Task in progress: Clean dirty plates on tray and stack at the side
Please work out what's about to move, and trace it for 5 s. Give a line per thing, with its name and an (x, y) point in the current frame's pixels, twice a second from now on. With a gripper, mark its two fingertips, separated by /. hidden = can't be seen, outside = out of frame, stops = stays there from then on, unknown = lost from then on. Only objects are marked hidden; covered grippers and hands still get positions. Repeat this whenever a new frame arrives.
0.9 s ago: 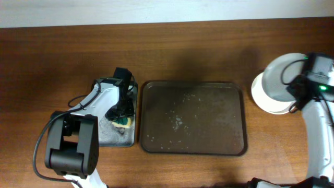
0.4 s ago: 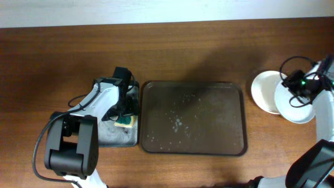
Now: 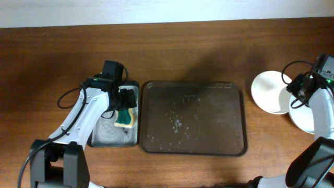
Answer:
white plate: (312, 112) (307, 118) (278, 93) stops
robot's left gripper: (106, 109)/(131, 103) (106, 109)/(131, 104) (106, 109)/(131, 104) (106, 108)/(130, 102) (102, 129)/(128, 124) (96, 129)/(123, 125) (96, 130)/(123, 126) (97, 130)/(123, 126) (97, 130)/(123, 126) (85, 122)/(111, 117) (87, 120)/(114, 118)
robot's right gripper: (294, 88)/(304, 96) (289, 101)/(289, 101) (263, 71)/(265, 71) (236, 78)/(251, 82) (220, 111)/(242, 112) (234, 120)/(262, 118) (237, 121)/(265, 119) (232, 112)/(260, 108) (230, 115)/(256, 112) stops

